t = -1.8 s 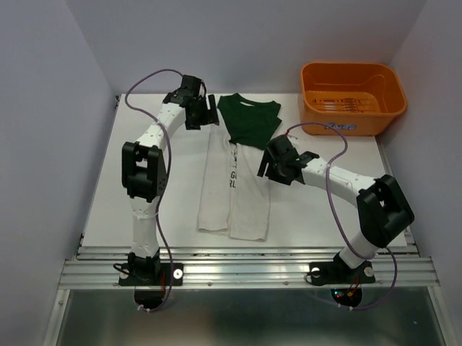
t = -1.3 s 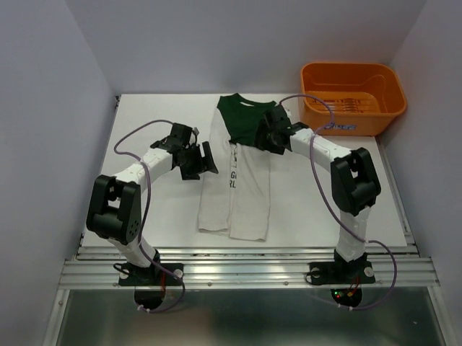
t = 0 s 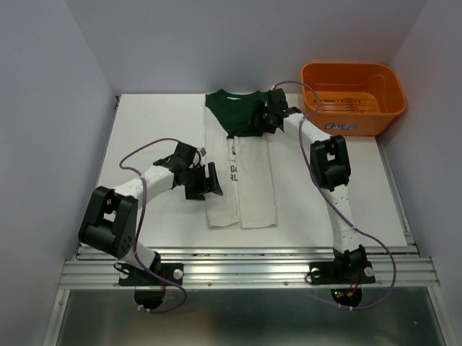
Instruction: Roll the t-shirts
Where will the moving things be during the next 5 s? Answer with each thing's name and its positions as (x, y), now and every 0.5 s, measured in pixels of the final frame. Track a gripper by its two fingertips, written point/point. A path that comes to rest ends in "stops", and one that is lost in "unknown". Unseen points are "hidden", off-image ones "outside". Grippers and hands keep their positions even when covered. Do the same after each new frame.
robot's left gripper: (206, 198)/(222, 194) (210, 200)/(226, 196) (213, 224)/(229, 218) (211, 219)/(226, 212) (202, 224)/(216, 216) (206, 226)/(213, 222) (210, 225)/(210, 225) (213, 208)/(213, 208) (214, 198)/(214, 198) (210, 208)/(210, 208) (210, 219)/(210, 219)
robot's right gripper: (248, 124)/(261, 129) (263, 139)/(278, 144) (274, 174)/(289, 180) (274, 183)/(290, 189) (269, 220)/(280, 223) (272, 222)/(278, 224) (276, 221)/(276, 221) (273, 205)/(273, 205) (272, 192)/(272, 192) (272, 196)/(272, 196) (276, 219)/(276, 219)

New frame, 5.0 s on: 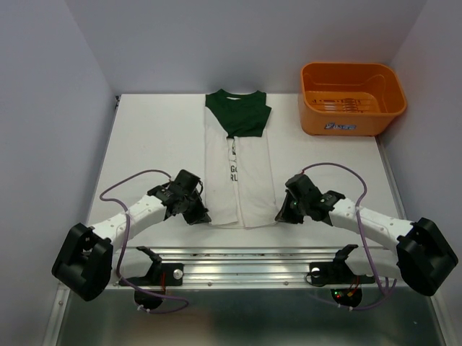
white and green t-shirt: (239, 159) (239, 156) (239, 153) (238, 149) stops
robot's left gripper: (210, 219)/(210, 219) (211, 213)/(211, 213) (210, 203)/(210, 203) (210, 195)/(210, 195) (204, 193)/(210, 190) (200, 178)/(206, 175) (214, 194)/(219, 193) (213, 200)/(218, 199) stops
robot's right gripper: (276, 219)/(276, 219) (275, 209)/(275, 209) (273, 201)/(273, 201) (271, 190)/(271, 190) (268, 183)/(275, 185) (271, 183)/(273, 184) (262, 186)/(269, 186) (264, 186)/(269, 186) (268, 188)/(272, 188) stops

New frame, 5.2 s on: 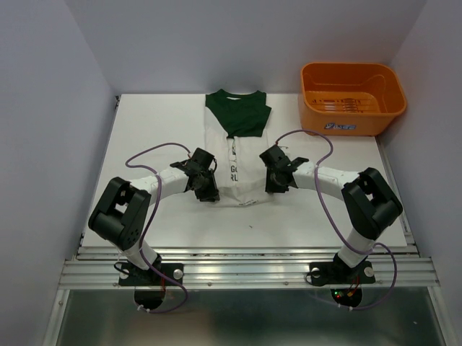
robot's left gripper: (215, 200)/(219, 198) (215, 199)/(219, 198) (215, 199)/(219, 198) (212, 200)/(216, 198) (215, 192)/(217, 192) (211, 193)/(213, 192) (207, 174)/(210, 173) (185, 173)/(192, 170) (182, 182)/(198, 175) (180, 189)/(199, 180) (190, 200)/(207, 192)
robot's right gripper: (268, 190)/(272, 190) (272, 191)/(272, 191) (275, 194)/(275, 194) (273, 193)/(279, 194) (270, 185)/(270, 185) (271, 186)/(271, 186) (260, 171)/(260, 171) (230, 191)/(230, 191) (232, 189)/(232, 189) (242, 177)/(244, 178) (266, 193)/(278, 197)

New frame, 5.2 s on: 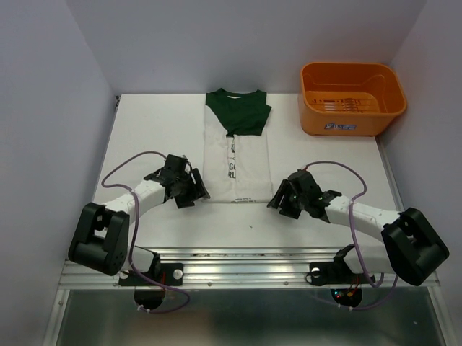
white and green t-shirt: (237, 147) (237, 147) (237, 147) (237, 147) (236, 147) (236, 148) (236, 148) (236, 145) (236, 142) (236, 139) (236, 137)
robot's left gripper: (194, 203)/(209, 196) (202, 200)/(209, 196) (206, 198)/(206, 198) (206, 198)/(206, 198) (202, 201)/(208, 197) (201, 204)/(206, 201) (203, 203)/(203, 203) (202, 193)/(202, 193) (203, 179)/(203, 179) (203, 167)/(203, 167) (202, 164)/(202, 164)
robot's right gripper: (267, 205)/(278, 211) (265, 200)/(275, 207) (268, 202)/(273, 207) (270, 197)/(272, 200) (269, 197)/(271, 199) (269, 198)/(271, 200) (269, 199)/(269, 199) (268, 190)/(268, 190) (266, 179)/(266, 179) (268, 169)/(268, 169) (267, 162)/(267, 162)

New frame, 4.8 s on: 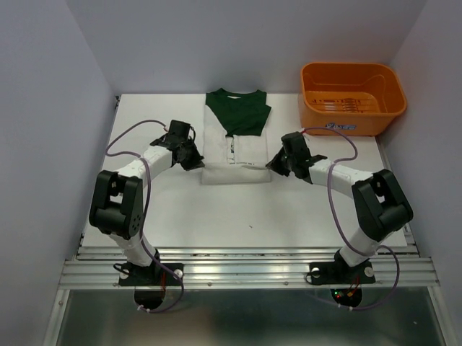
white and green t-shirt: (236, 138) (236, 137) (236, 137) (236, 137) (236, 137) (240, 146) (242, 160) stops
robot's left gripper: (203, 165)/(203, 165) (202, 164)/(202, 164) (195, 154)/(201, 151) (207, 159)/(209, 158) (210, 165)/(211, 165) (208, 178)/(209, 178) (206, 187)/(207, 186) (227, 195)/(228, 195) (225, 192)/(227, 192) (199, 195)/(211, 191) (198, 209)/(207, 205)
robot's right gripper: (268, 165)/(268, 165) (266, 162)/(266, 162) (266, 154)/(272, 158) (257, 159)/(257, 159) (261, 161)/(261, 162) (264, 176)/(264, 176) (267, 193)/(267, 194) (246, 197)/(246, 197) (255, 199)/(256, 200) (272, 209)/(278, 212) (271, 211)/(277, 216)

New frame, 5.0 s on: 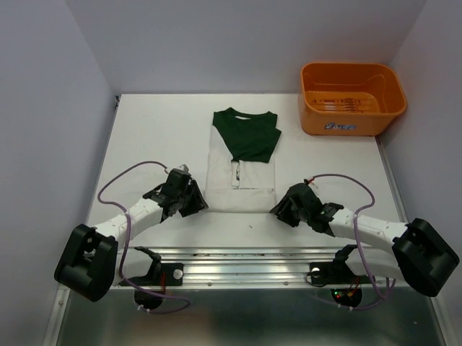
white and green t-shirt: (243, 161) (243, 161) (243, 161) (243, 161) (243, 161) (243, 161) (243, 159) (243, 156) (243, 152) stops
robot's left gripper: (198, 210)/(207, 206) (202, 208)/(206, 206) (204, 207)/(204, 207) (198, 210)/(208, 206) (204, 209)/(208, 207) (207, 207)/(207, 207) (209, 194)/(209, 194) (208, 183)/(208, 183) (210, 171)/(210, 171) (212, 163)/(212, 163) (212, 160)/(212, 160)
robot's right gripper: (271, 211)/(277, 215) (272, 209)/(275, 211) (273, 210)/(273, 210) (273, 210)/(273, 210) (273, 210)/(273, 210) (273, 210)/(273, 210) (273, 206)/(273, 206) (273, 193)/(273, 193) (276, 180)/(276, 180) (275, 169)/(275, 169) (276, 165)/(276, 165)

